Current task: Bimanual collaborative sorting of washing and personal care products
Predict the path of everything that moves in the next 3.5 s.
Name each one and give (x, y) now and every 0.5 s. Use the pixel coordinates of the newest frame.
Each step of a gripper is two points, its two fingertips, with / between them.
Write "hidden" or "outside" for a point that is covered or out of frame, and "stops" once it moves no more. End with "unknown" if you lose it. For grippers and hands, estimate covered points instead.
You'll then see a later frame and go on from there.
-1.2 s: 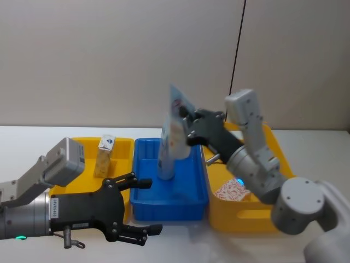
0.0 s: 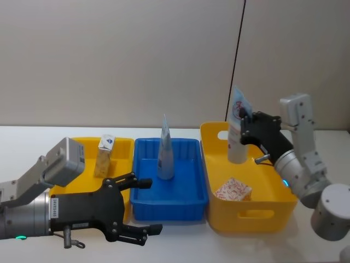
white and light blue tube with red logo: (239, 127) (224, 138) (225, 135) (220, 148) (231, 151) (234, 163) (235, 168) (235, 168)
robot's right gripper: (242, 109)/(244, 108) (226, 118)/(228, 118) (227, 117)/(229, 117) (221, 117)/(236, 112) (209, 112)/(237, 103) (199, 115)/(227, 102) (193, 138)/(219, 117) (196, 186)/(219, 157)

